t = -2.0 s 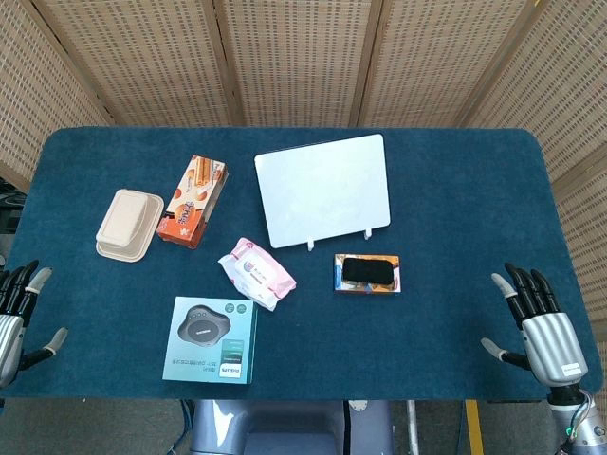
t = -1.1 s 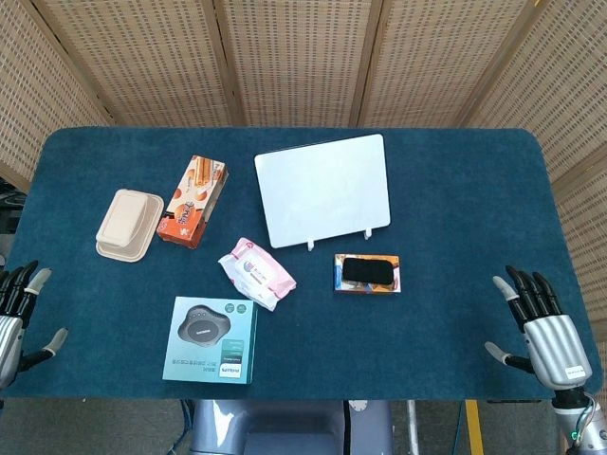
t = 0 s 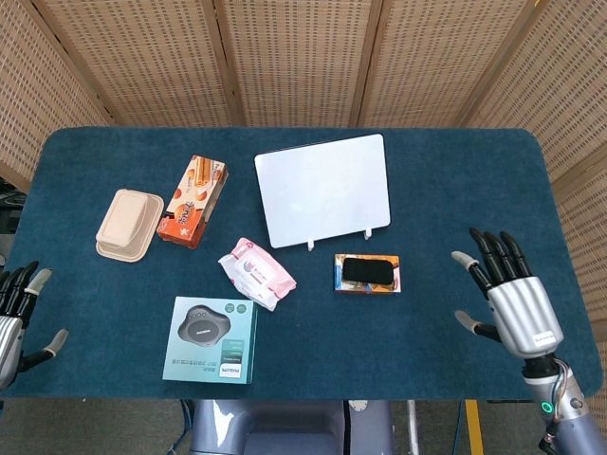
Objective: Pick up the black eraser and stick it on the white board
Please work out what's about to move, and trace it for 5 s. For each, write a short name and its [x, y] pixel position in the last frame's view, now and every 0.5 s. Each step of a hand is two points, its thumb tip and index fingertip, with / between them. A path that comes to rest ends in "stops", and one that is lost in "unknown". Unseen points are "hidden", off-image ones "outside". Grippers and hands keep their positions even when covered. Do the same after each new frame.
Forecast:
left hand: [65, 332]/[49, 271] [68, 331]/[54, 270] [72, 330]/[59, 270] [74, 330]/[61, 270] [75, 329]/[63, 270] [76, 329]/[64, 269] stops
right hand: [456, 313]/[453, 253] [436, 306]/[421, 249] [419, 294]/[407, 239] [404, 292]/[393, 240] [390, 294]/[382, 244] [374, 293]/[371, 244] [359, 290]/[360, 243] [349, 288]/[354, 244] [350, 287]/[355, 244] [355, 287]/[361, 246] [359, 286]/[365, 250]

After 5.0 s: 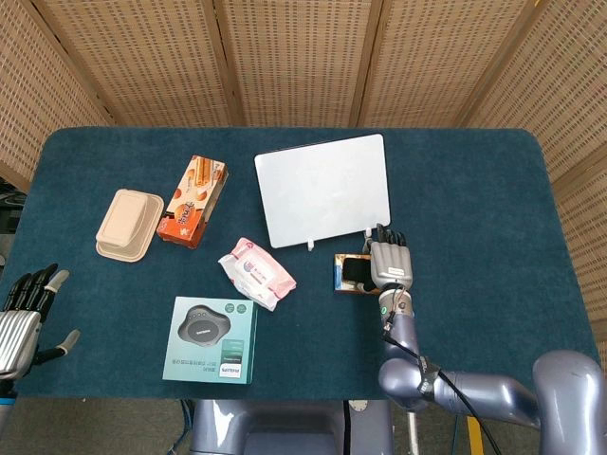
black eraser: [368, 271] [368, 271] [368, 271] [367, 272] [364, 259] [344, 235] [342, 217] [346, 202] [348, 195] [355, 191] [355, 193]
right hand: [358, 286]/[365, 250] [360, 286]/[367, 253] [361, 285]/[369, 256] [361, 285]/[370, 257] [358, 273]/[367, 241] [338, 249]/[347, 220] [334, 231]/[346, 202] [338, 215]/[351, 187] [340, 209]/[355, 181] [345, 204]/[360, 178] [346, 207]/[360, 179]

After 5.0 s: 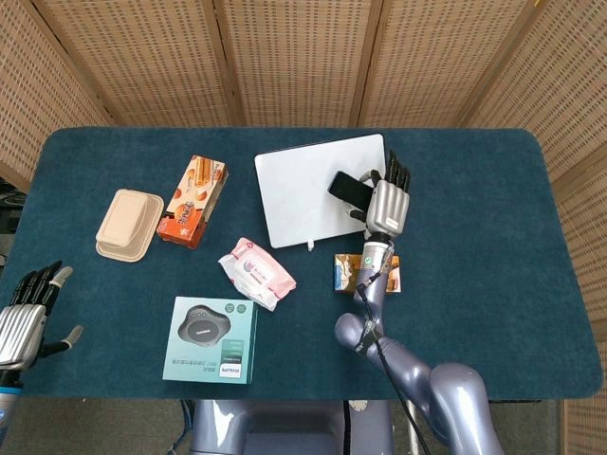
black eraser: [355, 193] [351, 197] [345, 200] stops
right hand: [346, 207]/[360, 179] [343, 210]/[356, 184] [337, 213]/[351, 188] [332, 212]/[347, 188] [330, 213]/[346, 188] [330, 214]/[346, 187] [330, 215]/[346, 186] [333, 216]/[351, 183] [344, 213]/[377, 166] [362, 219]/[397, 162] [418, 266]/[442, 201]

